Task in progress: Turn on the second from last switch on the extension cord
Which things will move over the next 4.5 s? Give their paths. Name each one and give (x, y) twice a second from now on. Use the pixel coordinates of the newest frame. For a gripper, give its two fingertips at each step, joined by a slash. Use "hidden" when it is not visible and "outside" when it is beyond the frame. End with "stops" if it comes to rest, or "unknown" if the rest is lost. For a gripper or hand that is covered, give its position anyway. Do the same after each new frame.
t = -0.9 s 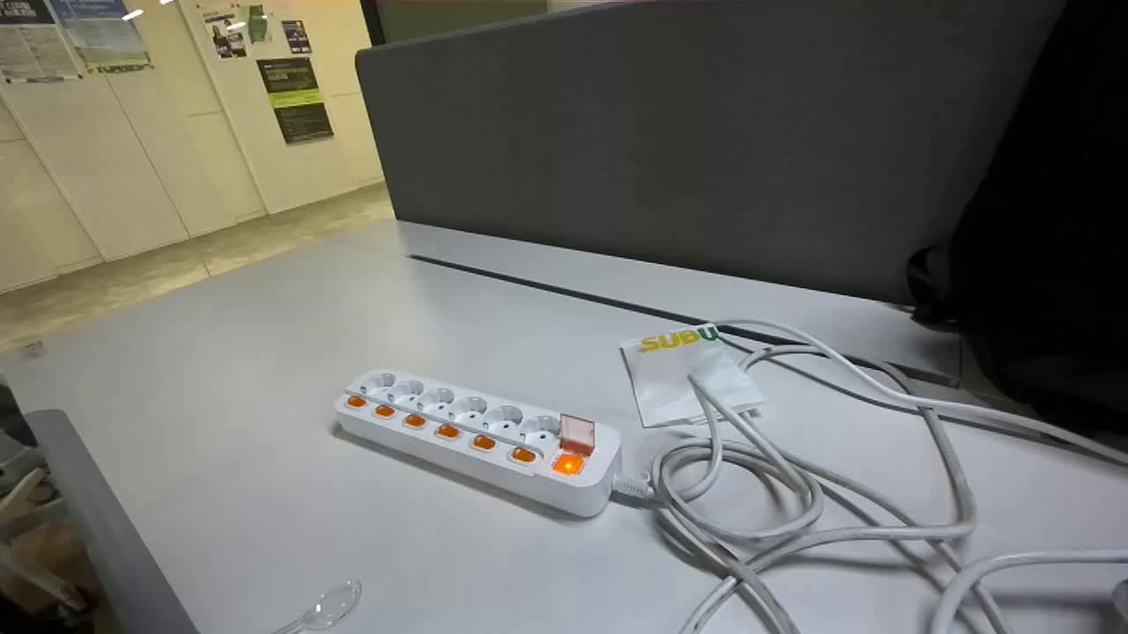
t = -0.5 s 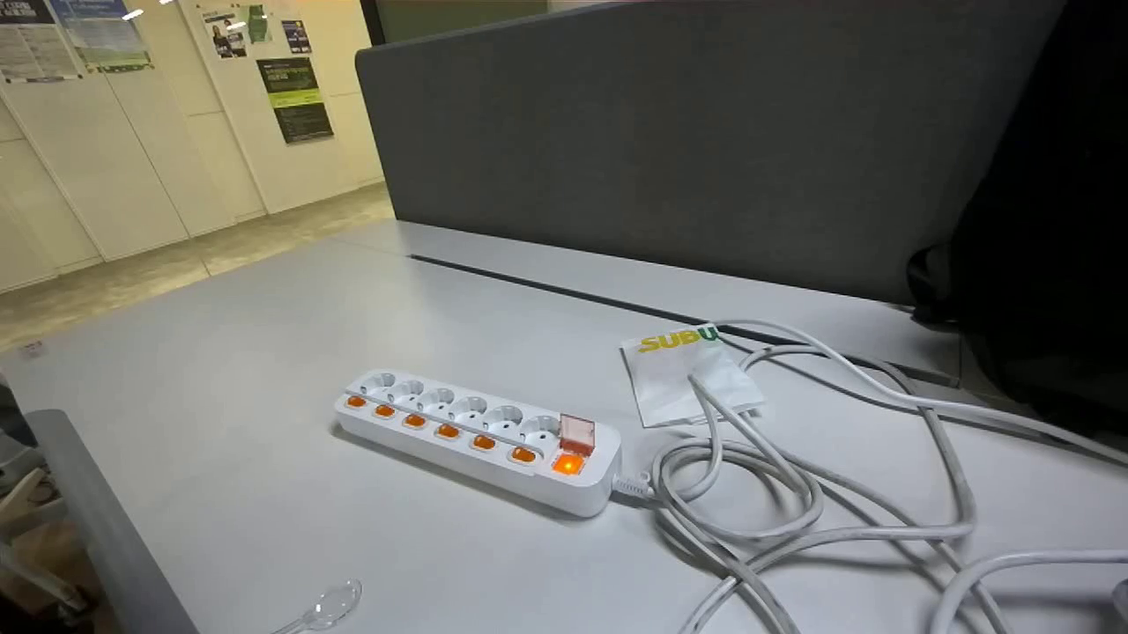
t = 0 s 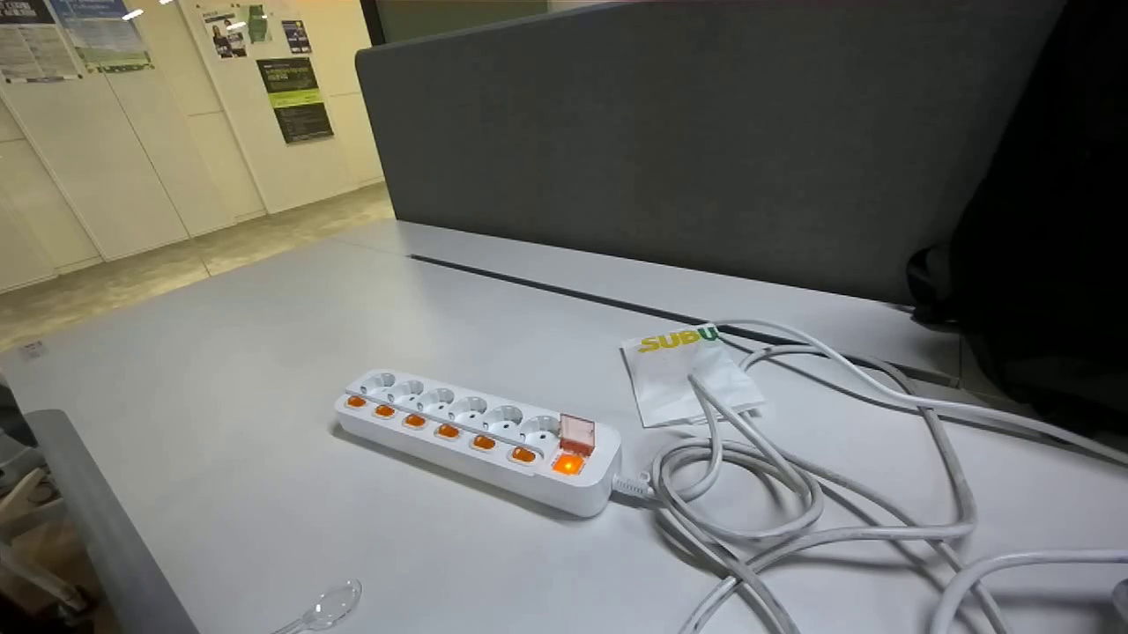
black Robotiq gripper: outside outside (379, 243)/(483, 236) (432, 316)/(482, 313) (476, 405)/(493, 404) (493, 437)/(505, 436) (501, 440)/(513, 439) (502, 453)/(513, 453) (506, 456)/(516, 456) (516, 459)/(526, 458)

